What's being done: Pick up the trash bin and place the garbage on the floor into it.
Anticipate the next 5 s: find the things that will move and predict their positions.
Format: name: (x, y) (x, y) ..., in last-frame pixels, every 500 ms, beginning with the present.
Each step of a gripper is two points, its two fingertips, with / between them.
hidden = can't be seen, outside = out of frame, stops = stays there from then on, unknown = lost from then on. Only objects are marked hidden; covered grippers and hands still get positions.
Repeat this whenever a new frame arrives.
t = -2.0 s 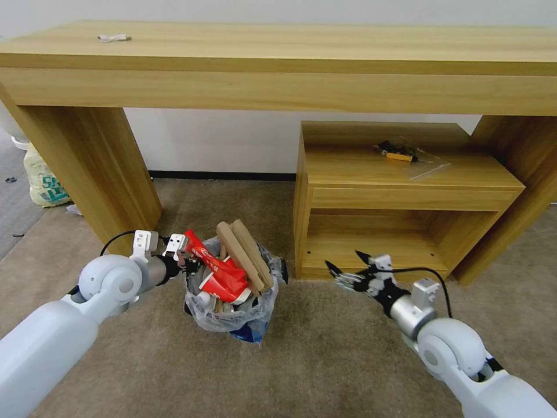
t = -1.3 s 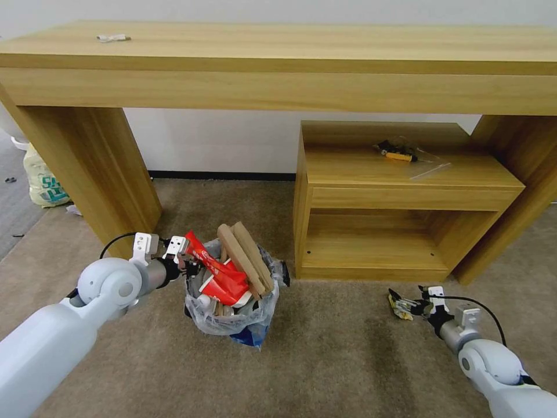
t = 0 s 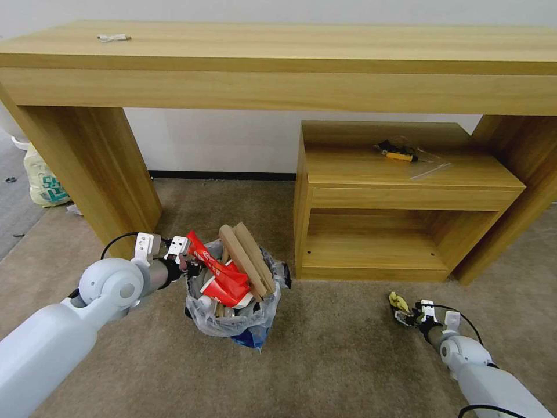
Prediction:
crumpled yellow wrapper: (399, 305) (401, 303) (398, 292) (369, 248) (315, 225) (272, 222) (235, 232) (227, 238) (226, 242) (225, 246) (230, 249)
robot's right gripper: (414, 309)/(393, 306) (407, 309)/(401, 308) (402, 291)/(402, 291) (373, 252)/(372, 252) (319, 226)/(319, 226) (254, 219)/(253, 219) (237, 238)/(237, 238) (233, 245)/(233, 245) (235, 246)/(234, 246) (241, 241)/(224, 251) (250, 234)/(219, 254)

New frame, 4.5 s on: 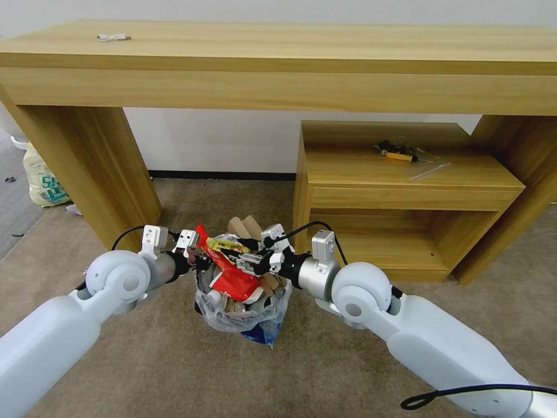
trash bin with plastic liner: (243, 286) (241, 286) (238, 285) (234, 286) (224, 285) (210, 283) (199, 284) stops
crumpled yellow wrapper: (225, 246) (230, 249) (229, 250) (225, 252) (214, 252) (200, 250) (188, 251) (186, 254) (186, 254) (185, 254) (182, 250)
robot's left gripper: (217, 258)/(217, 258) (215, 259)/(215, 259) (212, 259)/(212, 259) (208, 261)/(208, 261) (196, 261)/(196, 261) (182, 260)/(182, 260) (170, 267)/(170, 267) (171, 270)/(171, 270) (172, 271)/(172, 271) (171, 271)/(171, 271) (164, 271)/(177, 270)
robot's right gripper: (241, 241)/(224, 251) (250, 234)/(219, 254) (259, 213)/(226, 234) (306, 196)/(272, 209) (357, 200)/(323, 206) (408, 229)/(370, 238) (413, 239)/(374, 247) (412, 236)/(373, 244) (407, 236)/(368, 244) (402, 236)/(363, 243) (401, 237)/(363, 244)

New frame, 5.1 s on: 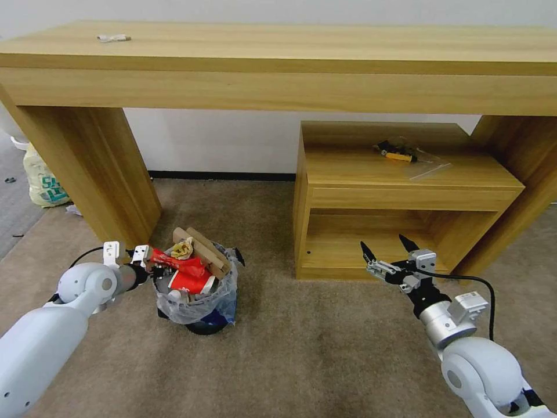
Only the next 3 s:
robot's left gripper: (163, 271)/(177, 270) (153, 272)/(182, 270) (149, 273)/(178, 271) (146, 271)/(176, 270) (141, 275)/(172, 276) (125, 273)/(158, 274) (102, 250)/(142, 250)
robot's right gripper: (401, 237)/(362, 244) (395, 237)/(357, 244) (391, 237)/(354, 245) (389, 238)/(351, 246) (387, 237)/(350, 244) (388, 236)/(350, 243) (409, 240)/(368, 245)

